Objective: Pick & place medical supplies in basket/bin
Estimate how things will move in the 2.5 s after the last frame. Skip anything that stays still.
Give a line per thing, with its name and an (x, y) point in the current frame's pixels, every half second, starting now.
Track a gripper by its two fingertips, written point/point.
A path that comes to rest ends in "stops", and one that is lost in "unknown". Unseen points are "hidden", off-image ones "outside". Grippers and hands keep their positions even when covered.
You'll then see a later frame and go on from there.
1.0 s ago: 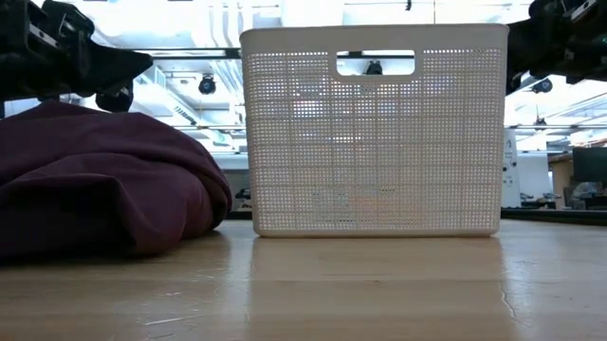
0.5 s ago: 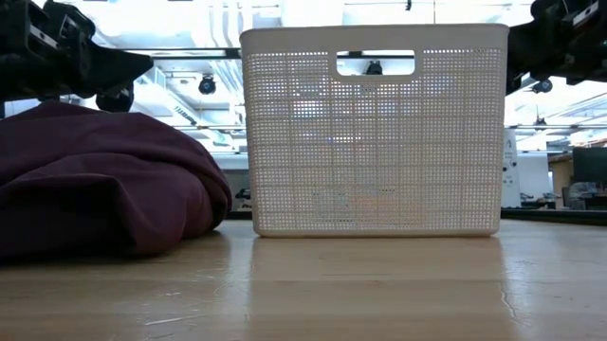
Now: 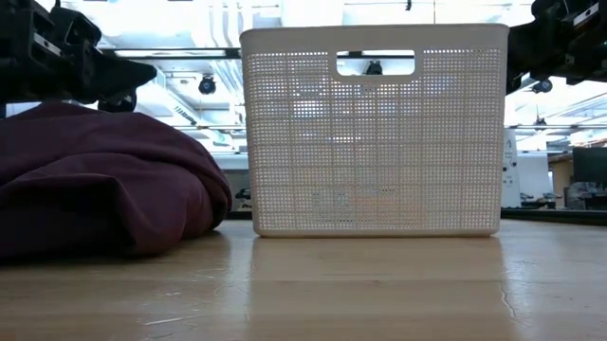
robot's left gripper: (154, 74)/(154, 74) (158, 86)/(158, 86) (160, 97)/(160, 97) stops

